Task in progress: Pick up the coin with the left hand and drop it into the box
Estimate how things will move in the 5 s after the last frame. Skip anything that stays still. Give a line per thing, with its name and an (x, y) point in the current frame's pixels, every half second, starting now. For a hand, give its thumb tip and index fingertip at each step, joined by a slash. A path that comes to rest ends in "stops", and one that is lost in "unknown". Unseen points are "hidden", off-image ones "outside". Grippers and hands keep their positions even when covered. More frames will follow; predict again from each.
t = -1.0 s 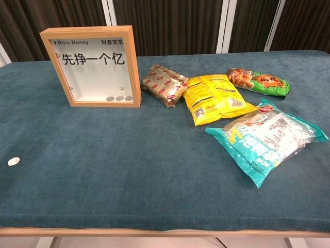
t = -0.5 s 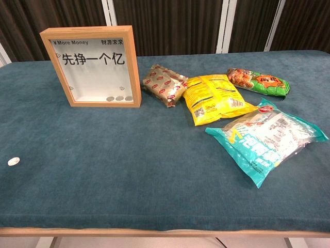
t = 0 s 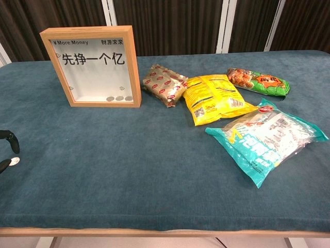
left robot hand: (10, 161)/(17, 152) (11, 165)/(17, 154) (13, 167)/(18, 156) (11, 168)/(17, 156) (8, 168)/(15, 157) (9, 167)/(16, 157) (9, 163)/(13, 157) (5, 154)/(9, 152) (0, 148)/(0, 144) outside outside

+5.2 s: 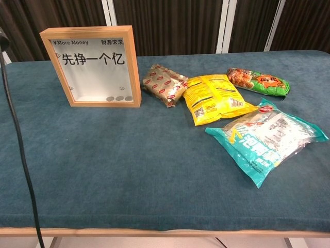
silver coin: hidden (81, 5) (86, 20) (92, 22) (91, 23) (90, 24) (89, 25) (92, 67) (93, 97) stops
left robot hand: outside (77, 8)/(81, 3) (82, 23)/(86, 18) (89, 26)/(92, 20) (87, 27)/(91, 21) (86, 28)/(90, 22) (85, 28)/(90, 23) (84, 29)/(88, 22) (84, 23)/(88, 13) outside outside

